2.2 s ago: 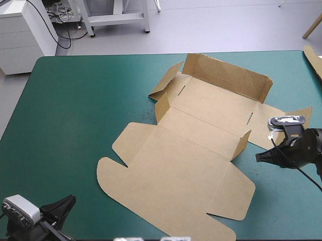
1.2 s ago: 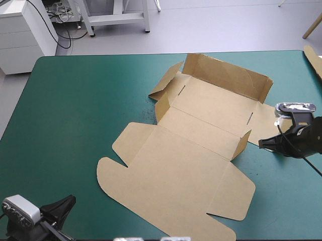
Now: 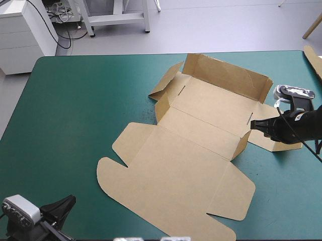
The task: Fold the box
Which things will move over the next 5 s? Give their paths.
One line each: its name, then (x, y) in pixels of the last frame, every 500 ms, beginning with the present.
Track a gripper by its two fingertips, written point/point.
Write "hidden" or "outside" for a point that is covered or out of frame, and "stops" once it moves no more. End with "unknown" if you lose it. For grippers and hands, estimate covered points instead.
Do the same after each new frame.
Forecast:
brown cardboard box: (195, 149) (195, 149) (195, 149) (195, 149) (195, 149) (195, 149) (196, 149) (203, 154) (211, 152) (201, 148) (179, 160)
right gripper: (265, 135)/(287, 139) (256, 136)/(278, 141) (248, 137)/(268, 142) (240, 139)/(259, 144) (238, 143)/(255, 149) (233, 143)/(249, 149) (240, 145)/(242, 146) (246, 142)/(248, 143) (243, 122)/(245, 121) (225, 115)/(227, 113) (193, 112)/(193, 110)

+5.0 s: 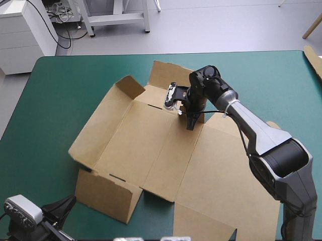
brown cardboard box: (180, 160) (171, 166) (176, 164) stops
left gripper: (72, 196)/(75, 199) (72, 196)/(75, 199) (72, 196)/(75, 199) (72, 196)/(75, 199) (72, 196)/(75, 199) (72, 195)/(76, 199) (68, 193)/(79, 200) (64, 190)/(82, 200) (72, 172)/(92, 180) (72, 149)/(91, 155) (73, 139)/(90, 144)
right gripper: (194, 111)/(195, 109) (176, 123)/(176, 120) (176, 122)/(176, 119) (173, 114)/(174, 98) (206, 115)/(217, 101) (235, 122)/(251, 111) (246, 155)/(256, 147) (258, 187)/(261, 183) (260, 192)/(262, 189) stops

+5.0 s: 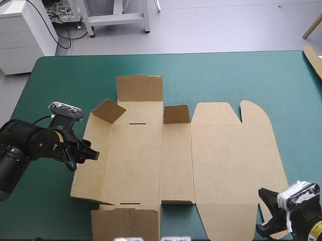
brown cardboard box: (177, 163) (177, 163) (177, 163) (177, 163) (177, 163) (177, 162) (169, 156) (178, 158) (187, 158) (190, 160) (192, 163)
left gripper: (73, 139)/(90, 144) (62, 140)/(74, 146) (63, 152)/(73, 163) (77, 169)/(88, 173) (88, 178)/(97, 178) (98, 177)/(101, 177) (85, 152)/(88, 153) (98, 123)/(101, 125) (116, 105)/(118, 108) (128, 103)/(131, 105) (139, 105)/(141, 107)

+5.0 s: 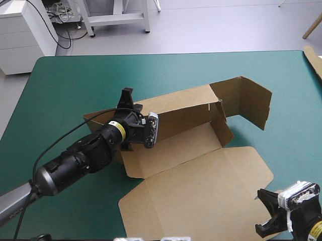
brown cardboard box: (192, 163) (182, 164) (173, 165) (173, 165) stops
left gripper: (139, 105)/(141, 107) (140, 107)/(142, 109) (140, 109)/(142, 111) (140, 109)/(142, 111) (143, 113)/(144, 115) stops
right gripper: (258, 193)/(261, 190) (258, 193)/(261, 190) (258, 193)/(261, 190) (252, 196)/(268, 187) (254, 188)/(273, 180) (257, 146)/(280, 139) (251, 96)/(274, 93) (236, 78)/(258, 76) (227, 89)/(247, 87) (222, 99)/(242, 98) (224, 111)/(245, 109)

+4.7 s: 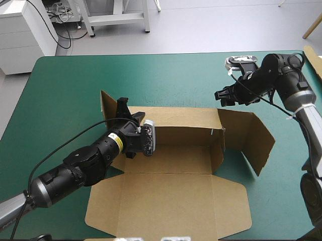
brown cardboard box: (175, 166) (175, 167) (172, 168) (170, 168) (169, 169) stops
left gripper: (143, 113)/(144, 115) (142, 113)/(143, 115) (142, 113)/(144, 115) (142, 113)/(144, 115) (142, 113)/(144, 115) (142, 113)/(144, 115) (142, 114)/(144, 116) (142, 115)/(144, 117) (142, 115)/(144, 117) (142, 116)/(144, 118) (145, 120)/(146, 129)
right gripper: (222, 104)/(242, 103) (225, 116)/(247, 114) (230, 118)/(250, 117) (233, 125)/(249, 124) (233, 140)/(242, 139) (229, 150)/(234, 148) (217, 152)/(221, 150) (209, 151)/(216, 149) (207, 146)/(220, 143) (209, 144)/(218, 142) (209, 143)/(213, 141)

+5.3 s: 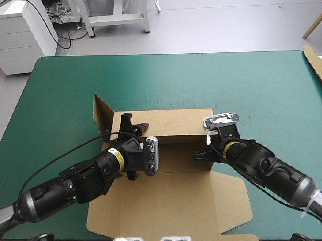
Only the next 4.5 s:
brown cardboard box: (166, 170) (167, 168) (168, 166) (183, 161) (185, 159) (184, 158) (187, 160) (189, 163) stops
left gripper: (148, 125)/(149, 142) (148, 129)/(150, 148) (149, 133)/(150, 153) (144, 122)/(149, 135) (126, 101)/(136, 114) (87, 111)/(100, 119) (71, 164)/(75, 167) (62, 189)/(65, 191) (58, 188)/(61, 190) (58, 188)/(61, 190)
right gripper: (208, 142)/(212, 141) (209, 139)/(213, 137) (211, 135)/(215, 134) (224, 125)/(228, 123) (230, 119)/(233, 119) (225, 113)/(228, 112) (217, 108)/(221, 107) (217, 106)/(225, 104) (219, 98)/(236, 96) (222, 97)/(238, 94)

